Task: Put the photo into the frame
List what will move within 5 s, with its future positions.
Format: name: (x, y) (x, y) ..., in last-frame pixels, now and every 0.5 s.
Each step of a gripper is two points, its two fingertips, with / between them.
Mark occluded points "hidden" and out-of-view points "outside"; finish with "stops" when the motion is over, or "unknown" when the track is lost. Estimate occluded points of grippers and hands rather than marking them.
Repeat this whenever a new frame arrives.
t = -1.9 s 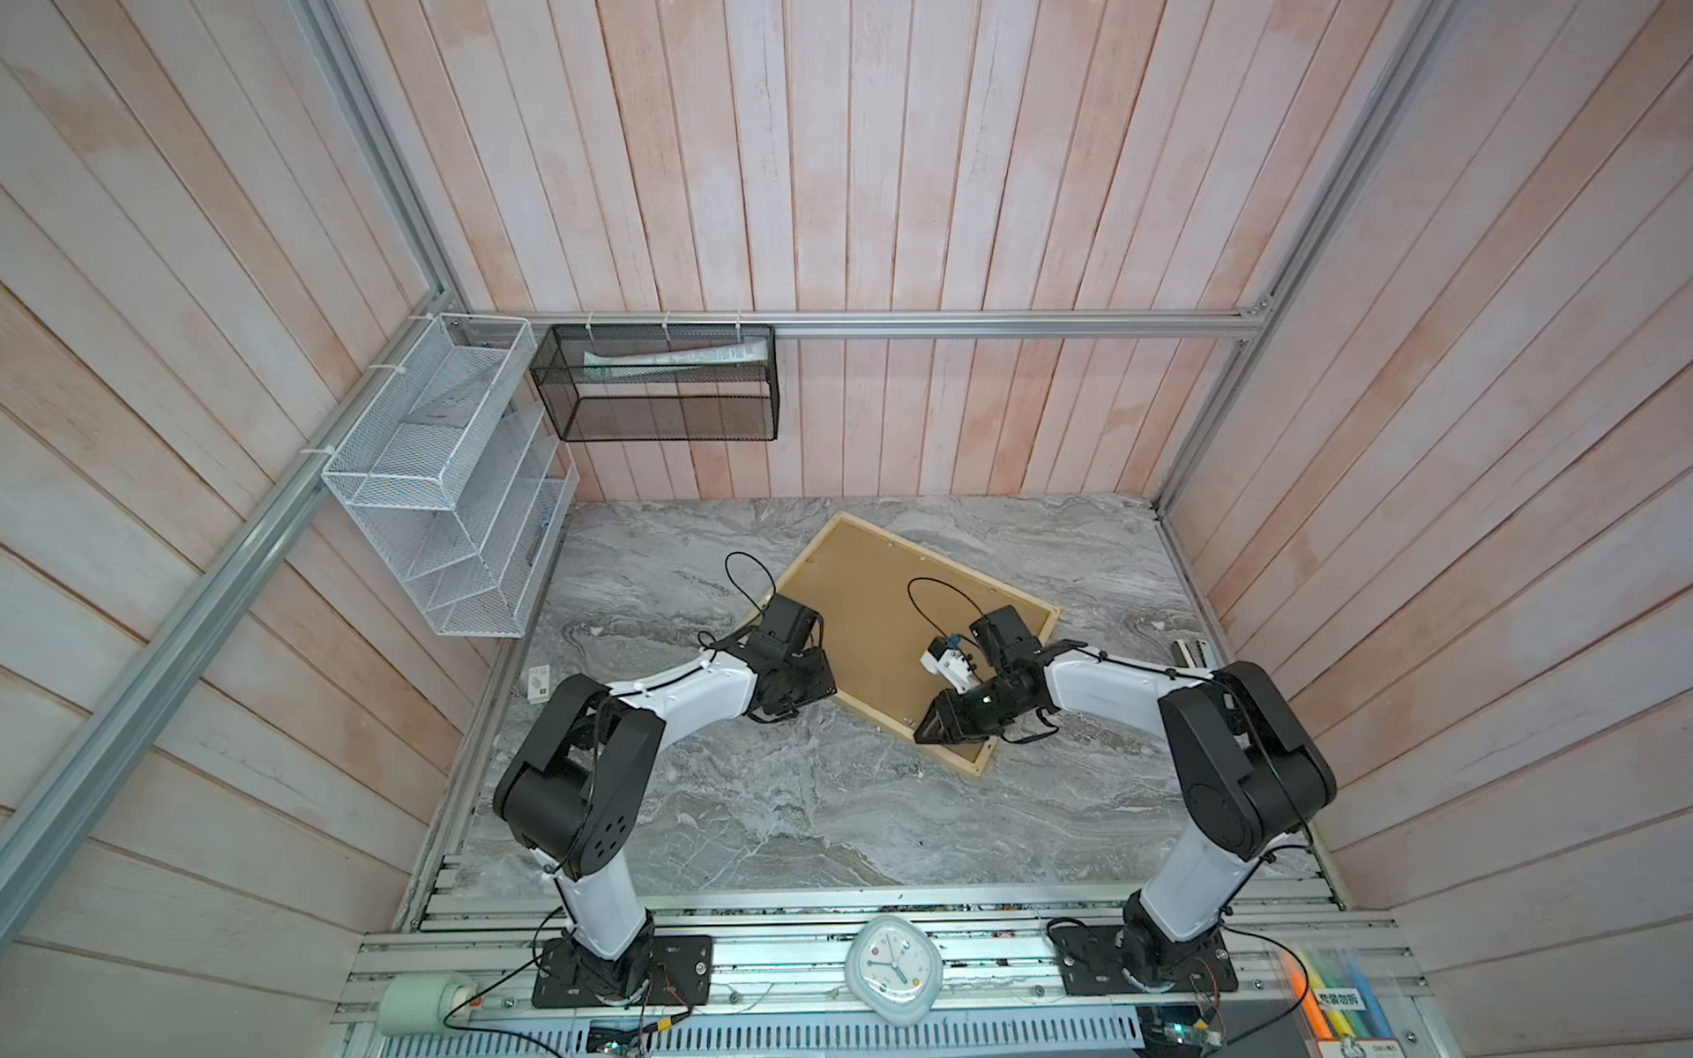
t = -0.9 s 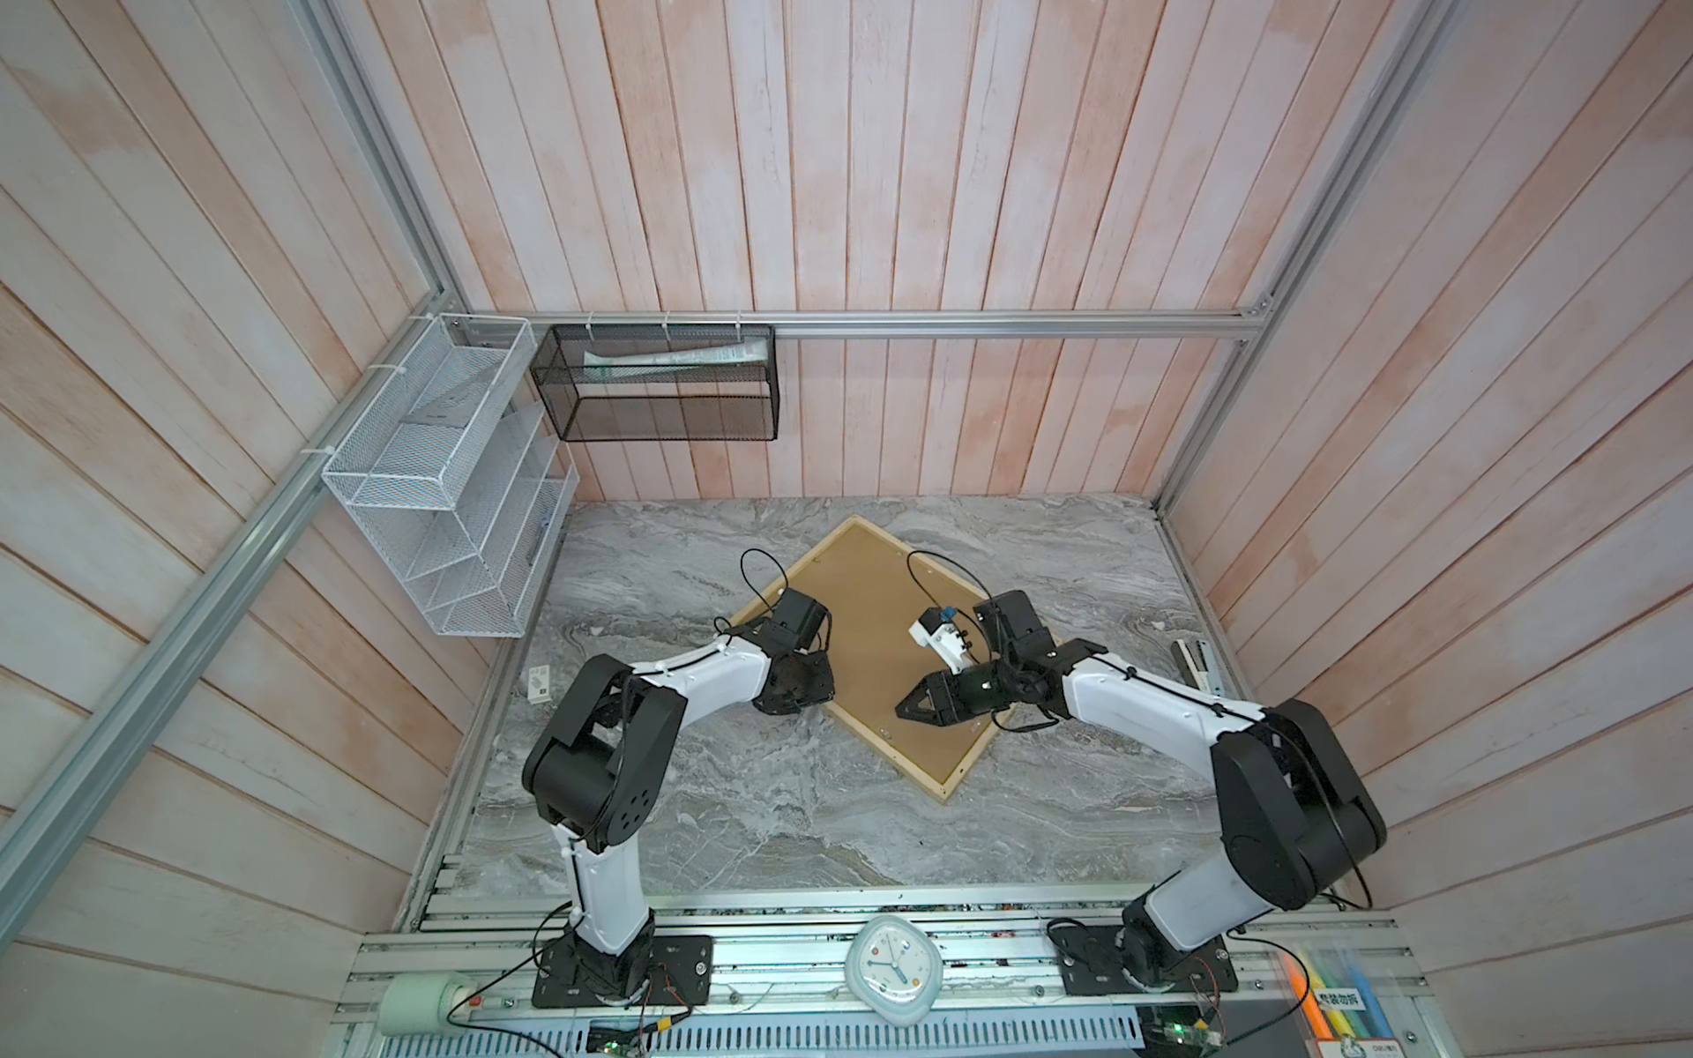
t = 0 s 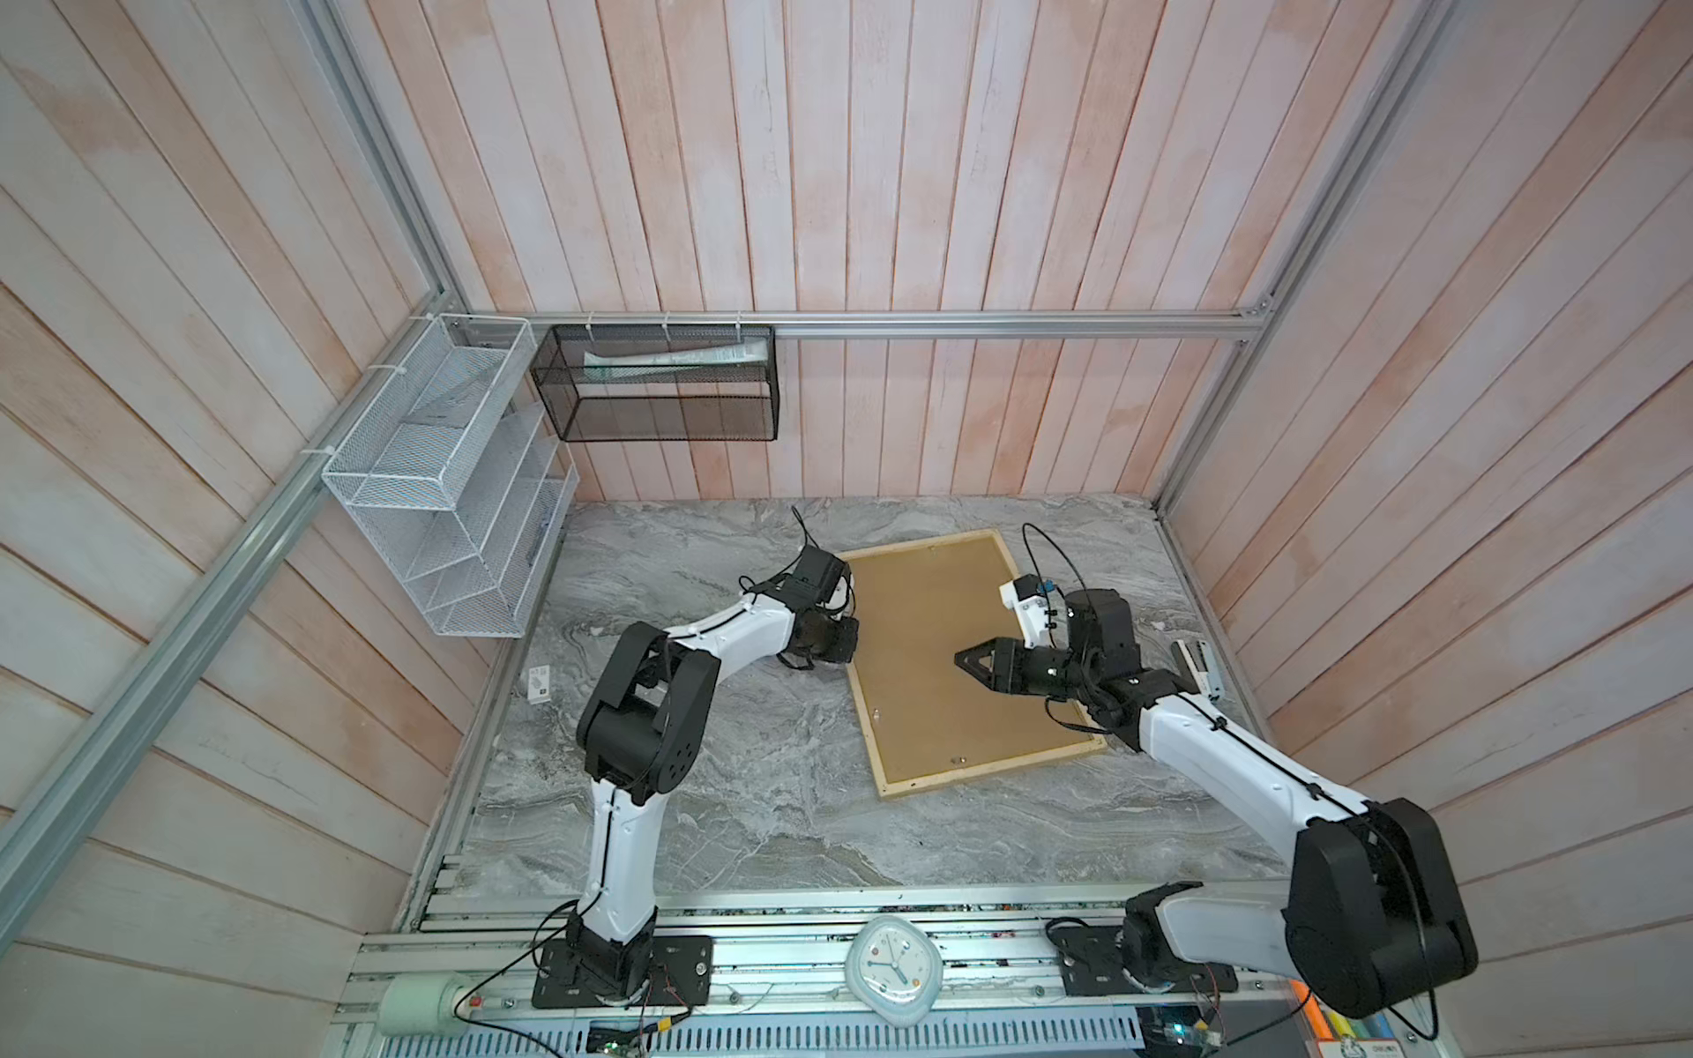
robot's left gripper: (842, 648)/(849, 649) (827, 660)/(849, 660) (837, 682)/(858, 679) (850, 670)/(865, 668) (846, 678)/(860, 677) (836, 666)/(845, 665) stops
robot's right gripper: (957, 657)/(968, 658) (948, 647)/(964, 651) (943, 638)/(957, 642) (940, 639)/(953, 644) (939, 642)/(952, 647) (920, 660)/(930, 666) (862, 611)/(874, 619) (834, 608)/(847, 616) (825, 607)/(837, 615) stops

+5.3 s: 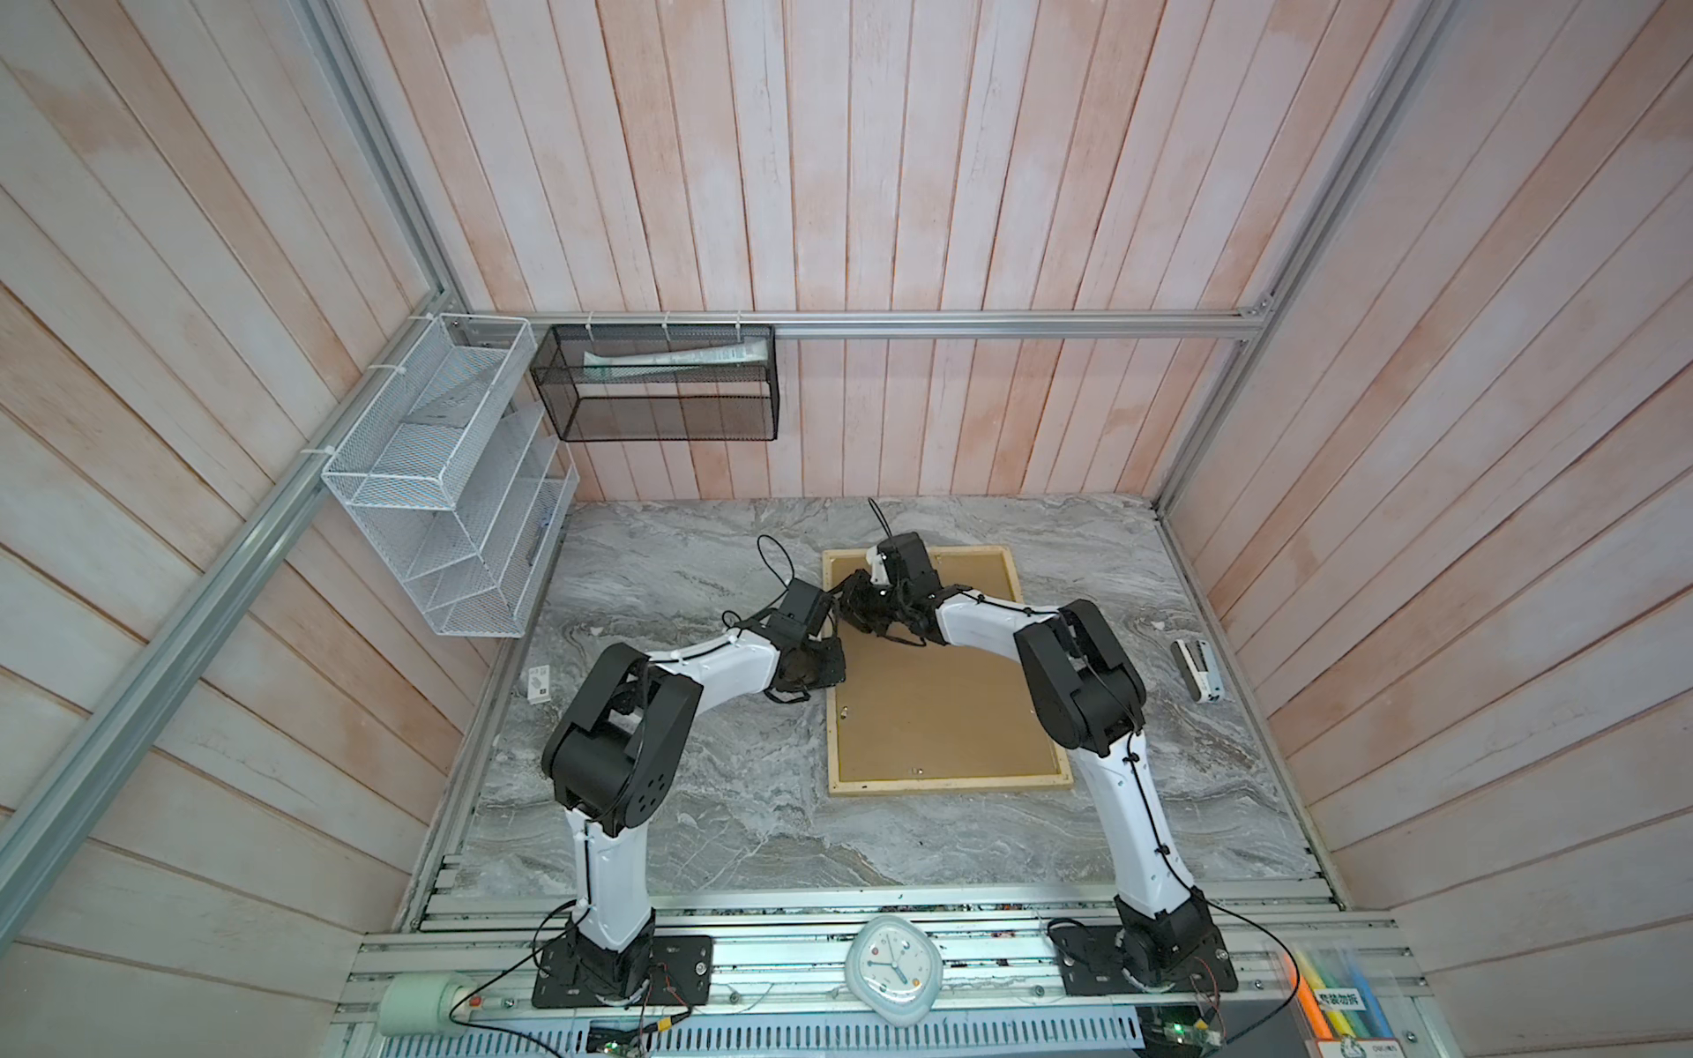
wooden picture frame: (934, 672) (934, 672) (934, 672) (934, 674) (934, 674) (929, 676) (910, 668) (891, 649) stops
robot's left gripper: (830, 674)/(837, 673) (830, 674)/(837, 673) (829, 674)/(836, 673) (829, 677)/(836, 675) (829, 679)/(836, 678) (825, 681)/(833, 679) (812, 674)/(819, 672) (787, 653)/(803, 647) (766, 681)/(785, 677) (780, 729)/(797, 726) (792, 740)/(805, 737)
robot's right gripper: (821, 600)/(832, 610) (821, 600)/(832, 610) (826, 610)/(836, 621) (825, 604)/(835, 615) (823, 600)/(833, 611) (846, 610)/(857, 620) (952, 596)/(962, 607) (946, 608)/(957, 618) (865, 676)/(880, 680) (823, 691)/(836, 695) (803, 697)/(815, 701)

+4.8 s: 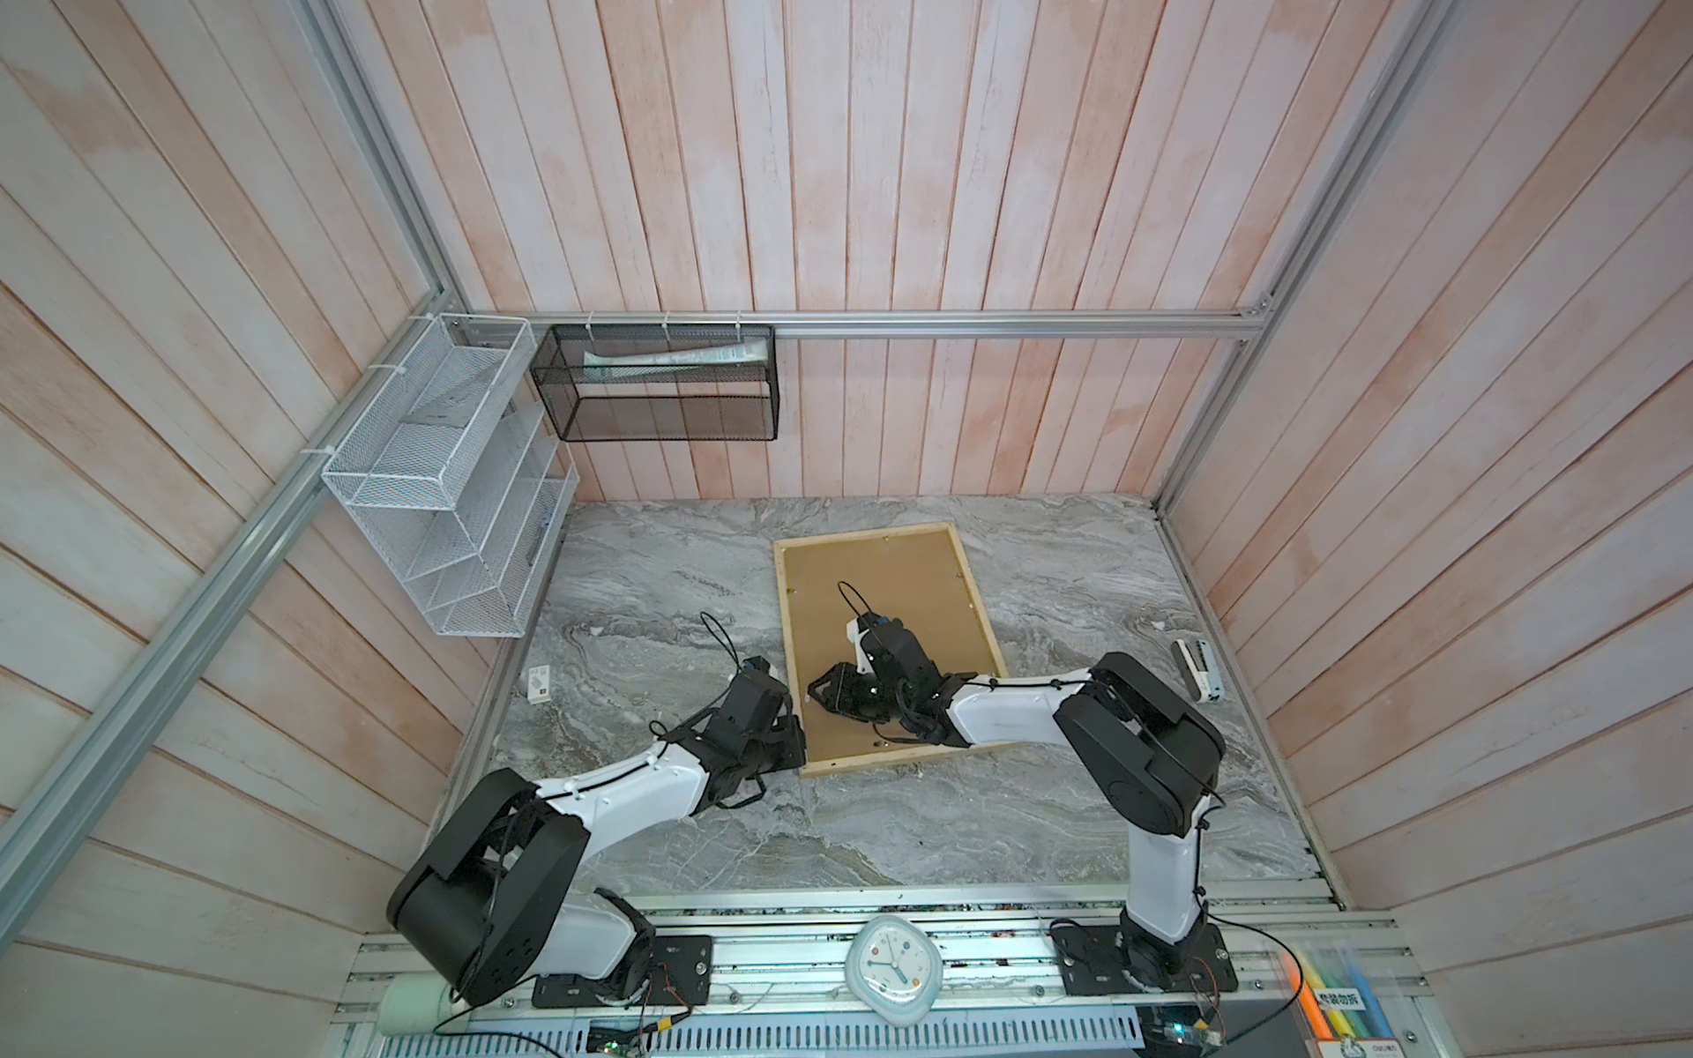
robot's right gripper: (809, 689)/(821, 693) (800, 698)/(812, 702) (791, 693)/(803, 698) (792, 690)/(803, 698) (788, 681)/(798, 691) (786, 676)/(795, 686) (782, 676)/(791, 685) (783, 677)/(794, 685) (785, 673)/(796, 683) (783, 667)/(792, 678) (797, 671)/(806, 680)

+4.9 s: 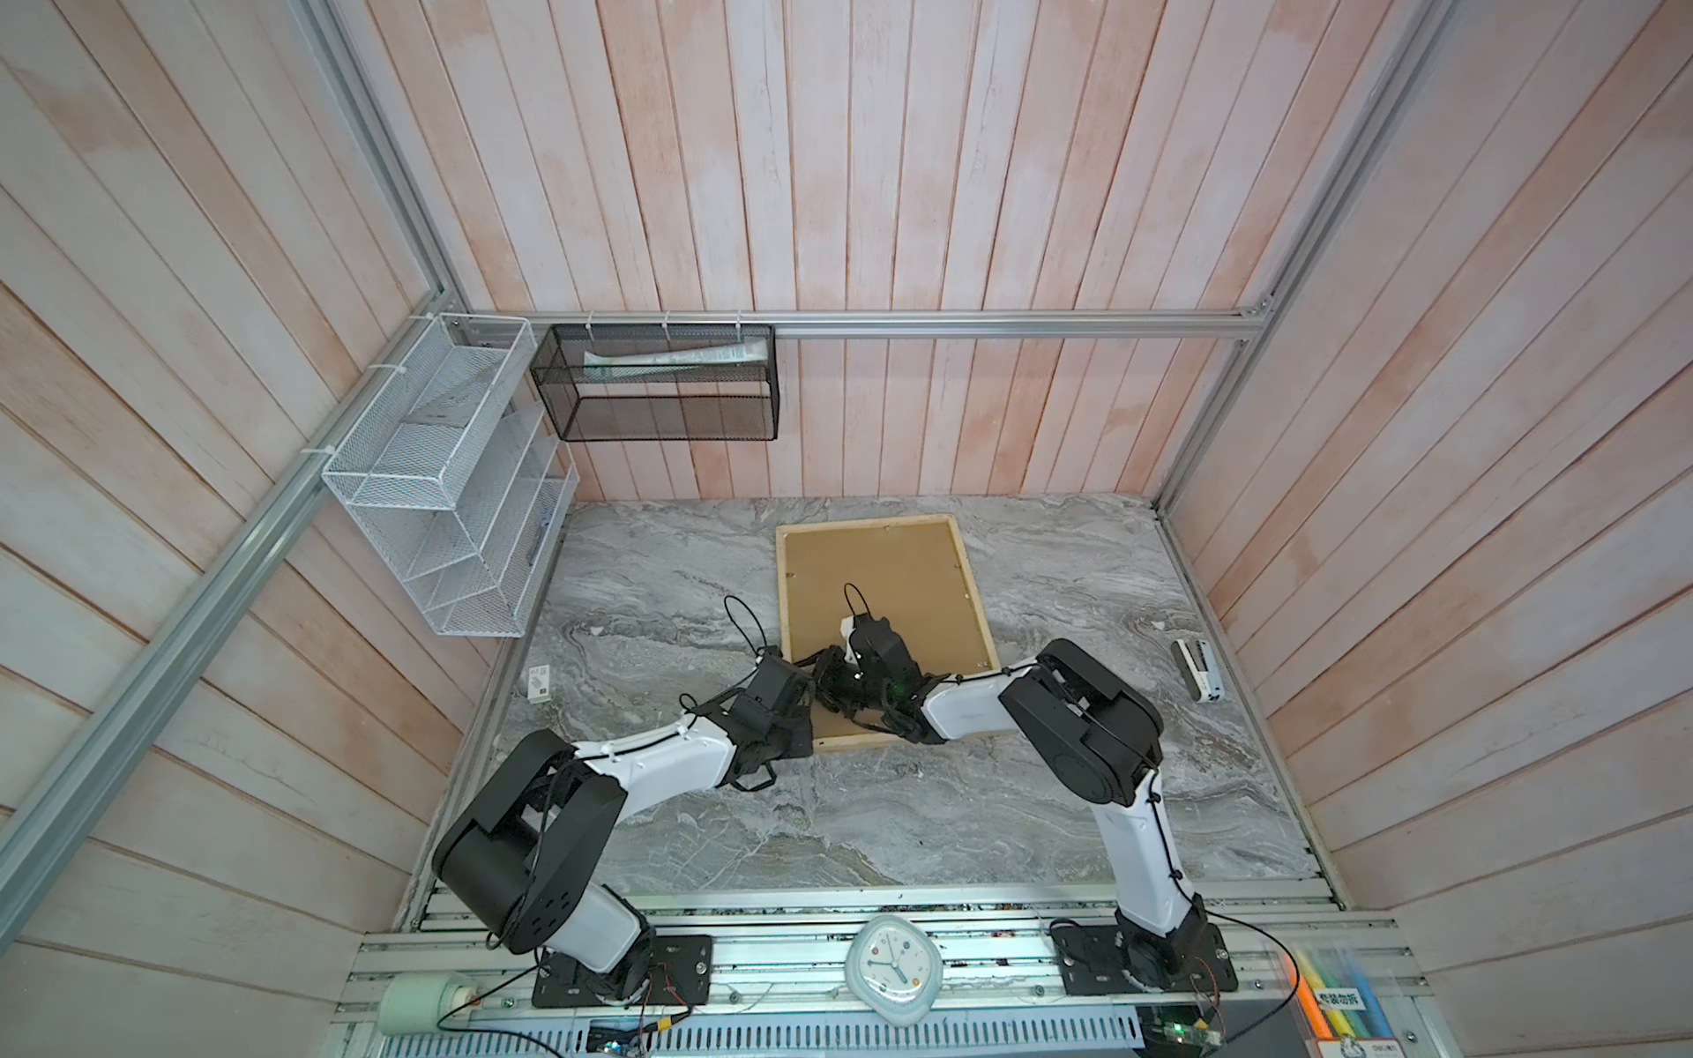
robot's left gripper: (791, 732)/(799, 732) (792, 734)/(801, 734) (792, 710)/(816, 707) (802, 760)/(832, 750) (810, 760)/(843, 750) (804, 747)/(837, 736) (812, 739)/(845, 729) (821, 744)/(854, 735) (815, 700)/(845, 695) (829, 689)/(862, 684) (842, 718)/(874, 710)
robot's right gripper: (790, 670)/(799, 679) (839, 637)/(850, 642) (997, 639)/(1012, 646) (1008, 663)/(1024, 669) (998, 669)/(1011, 674) (1004, 680)/(1013, 685) (992, 707)/(997, 714) (984, 703)/(994, 716) (1000, 691)/(1011, 703) (1015, 689)/(1027, 701) (944, 668)/(963, 672)

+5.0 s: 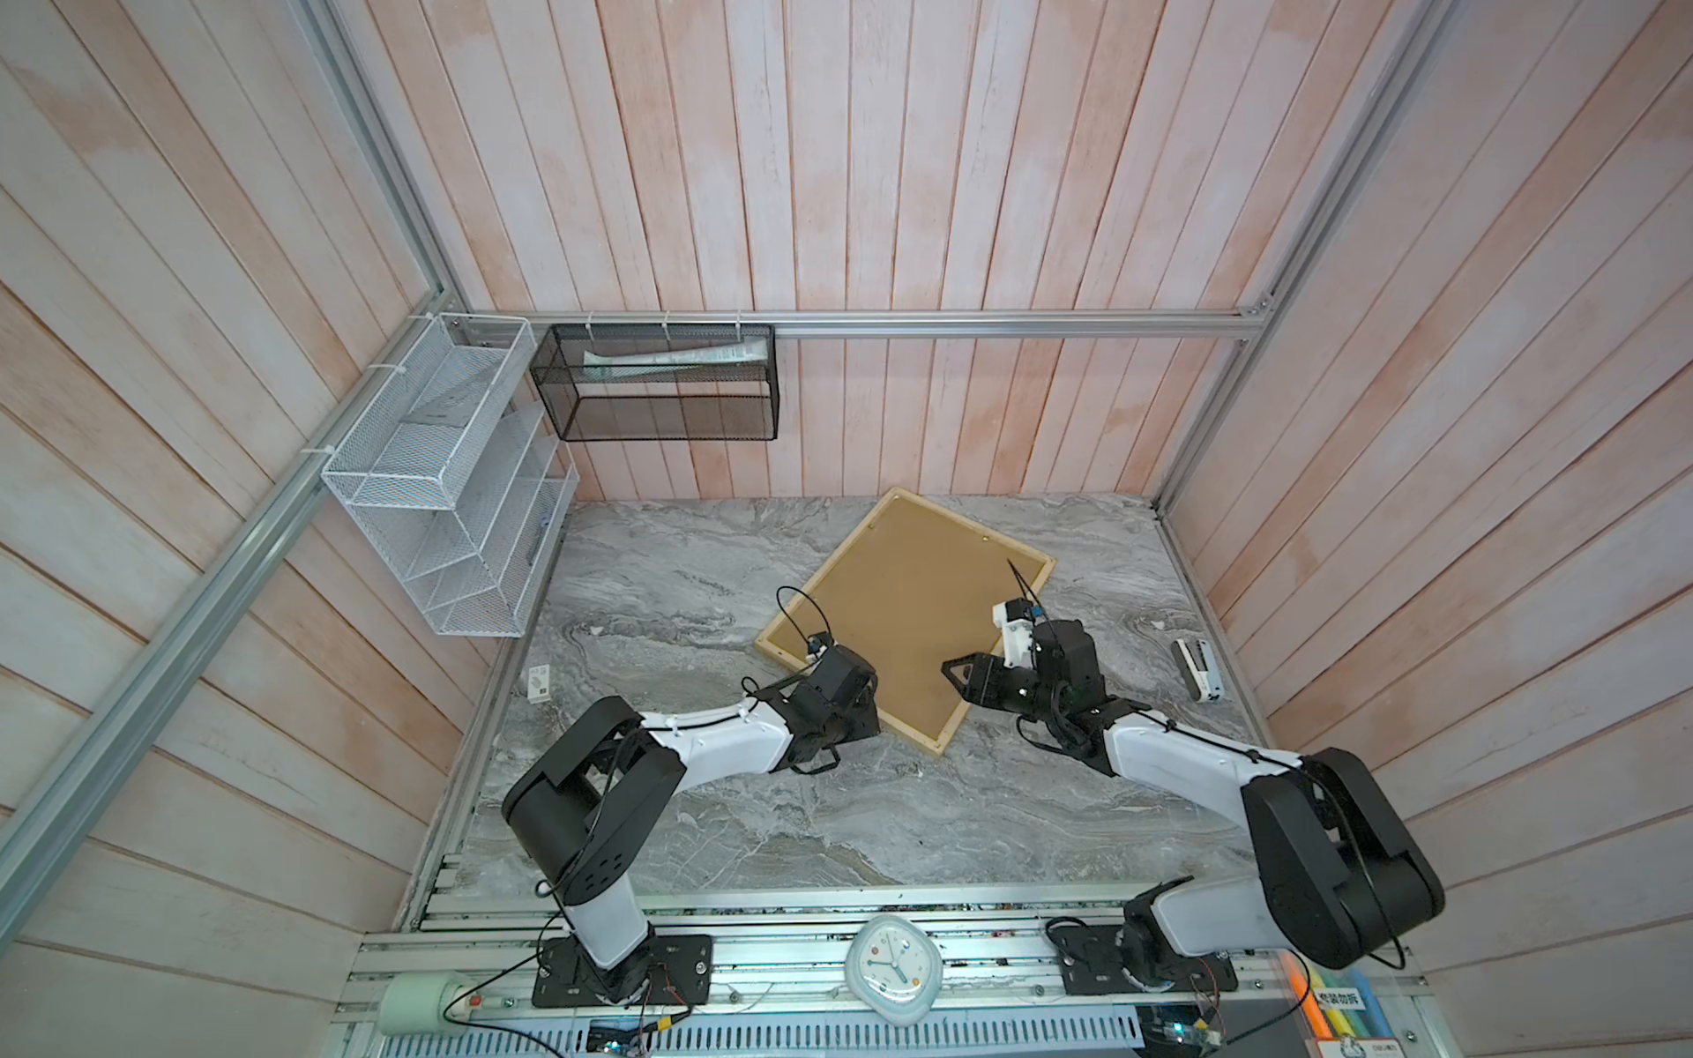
wooden picture frame: (907, 614) (907, 614) (905, 616) (932, 627) (942, 635) (942, 648) stops
robot's left gripper: (842, 718)/(874, 710) (841, 720)/(873, 713) (840, 711)/(872, 704) (835, 708)/(860, 704) (826, 678)/(838, 677) (807, 663)/(816, 663) (799, 677)/(814, 679) (805, 693)/(813, 693) stops
robot's right gripper: (944, 668)/(963, 672) (906, 718)/(923, 716) (885, 741)/(899, 737) (857, 748)/(869, 743) (907, 703)/(919, 697) (928, 677)/(945, 676) (876, 623)/(892, 625) (834, 618)/(848, 620) (818, 620)/(831, 622) stops

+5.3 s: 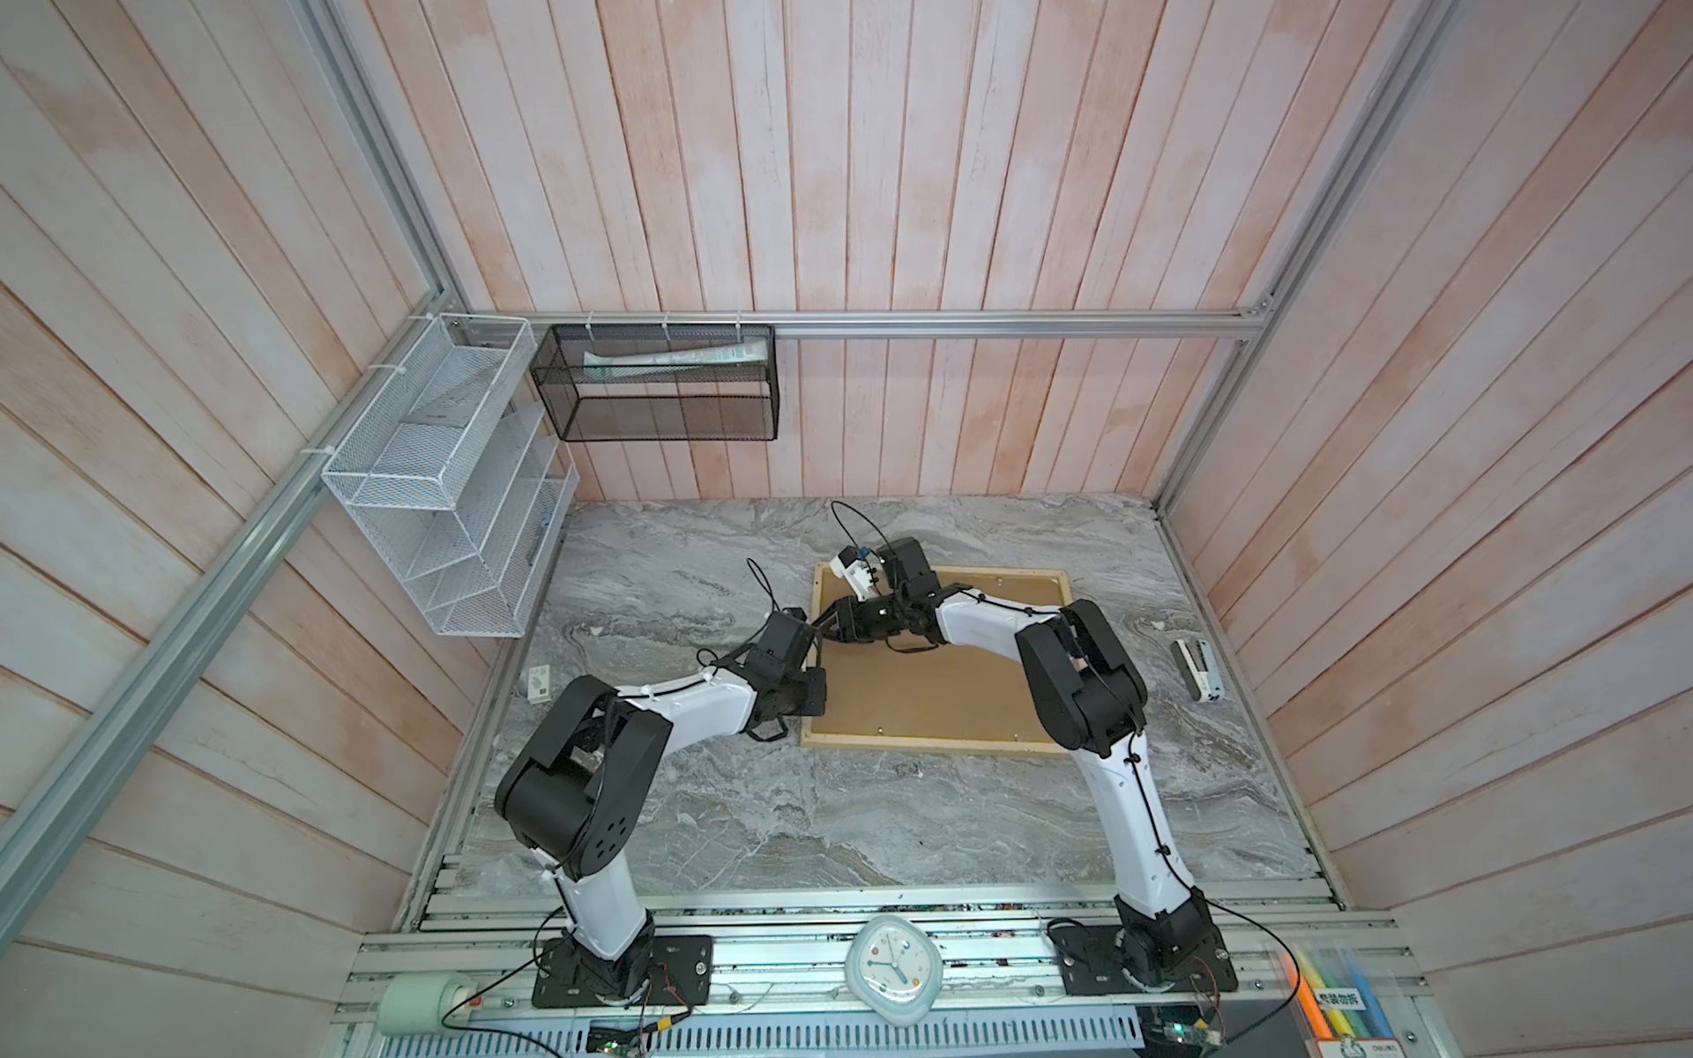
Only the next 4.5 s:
wooden picture frame: (947, 659) (943, 661) (934, 667) (934, 669) (934, 669) (934, 670) (934, 672) (934, 672) (934, 672) (889, 643)
robot's left gripper: (808, 693)/(816, 693) (806, 692)/(814, 692) (789, 696)/(797, 696) (791, 700)/(799, 700) (792, 701)/(799, 700) (792, 701)/(799, 701) (791, 704)/(799, 703) (791, 704)/(799, 703) (789, 702)/(797, 702) (749, 690)/(756, 689)
robot's right gripper: (810, 630)/(820, 631) (913, 601)/(926, 603) (1020, 624)/(1037, 630) (912, 629)/(925, 632) (831, 615)/(840, 618) (797, 625)/(805, 627) (797, 630)/(805, 631) (798, 632)/(805, 632) (856, 603)/(868, 606) (970, 607)/(988, 611)

